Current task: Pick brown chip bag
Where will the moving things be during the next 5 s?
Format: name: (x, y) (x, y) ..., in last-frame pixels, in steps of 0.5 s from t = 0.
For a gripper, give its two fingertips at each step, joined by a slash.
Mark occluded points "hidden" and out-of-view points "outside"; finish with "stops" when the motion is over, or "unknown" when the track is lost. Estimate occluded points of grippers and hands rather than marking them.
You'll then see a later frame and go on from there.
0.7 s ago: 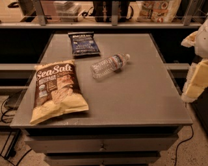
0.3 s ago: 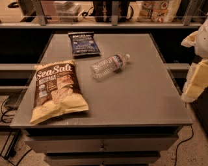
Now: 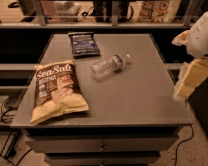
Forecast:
brown Sea Salt chip bag: (58, 91) (58, 91) (58, 91) (58, 91) (58, 91) (58, 91) (58, 91) (57, 91) (56, 89) (58, 87) (66, 79)
robot gripper: (177, 98)/(173, 42) (148, 95)/(144, 39) (120, 95)/(116, 41) (99, 98)/(96, 46) (90, 103)/(89, 54) (80, 108)/(82, 62) (71, 114)/(76, 70) (62, 117)/(71, 79) (60, 110)/(67, 86) (62, 100)/(66, 90) (71, 84)/(73, 76)

